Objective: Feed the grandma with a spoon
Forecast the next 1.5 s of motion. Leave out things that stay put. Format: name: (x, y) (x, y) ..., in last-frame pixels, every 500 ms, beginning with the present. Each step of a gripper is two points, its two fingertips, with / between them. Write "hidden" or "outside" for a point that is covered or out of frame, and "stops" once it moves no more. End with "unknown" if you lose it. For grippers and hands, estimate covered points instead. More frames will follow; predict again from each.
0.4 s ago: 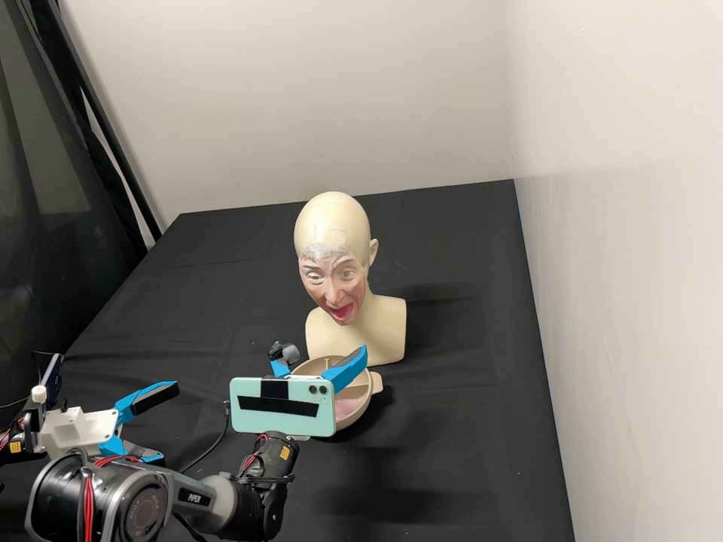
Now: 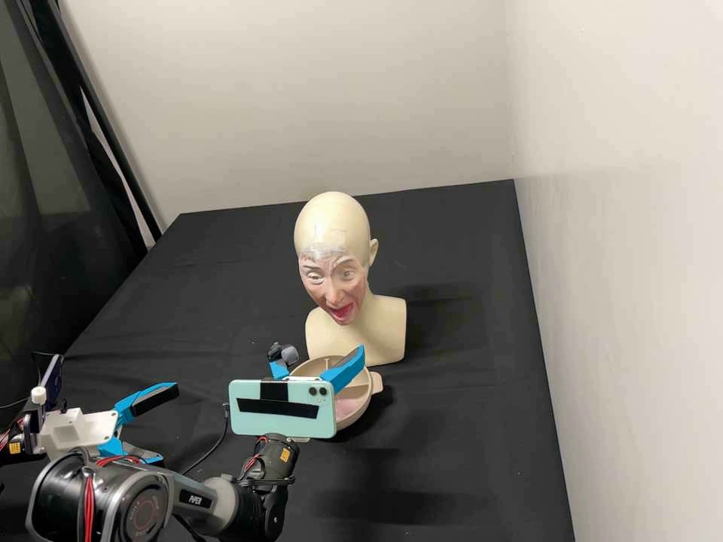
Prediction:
right gripper: (276, 349)/(361, 346) (281, 347)/(354, 344) (290, 347)/(345, 343) (298, 348)/(340, 344)

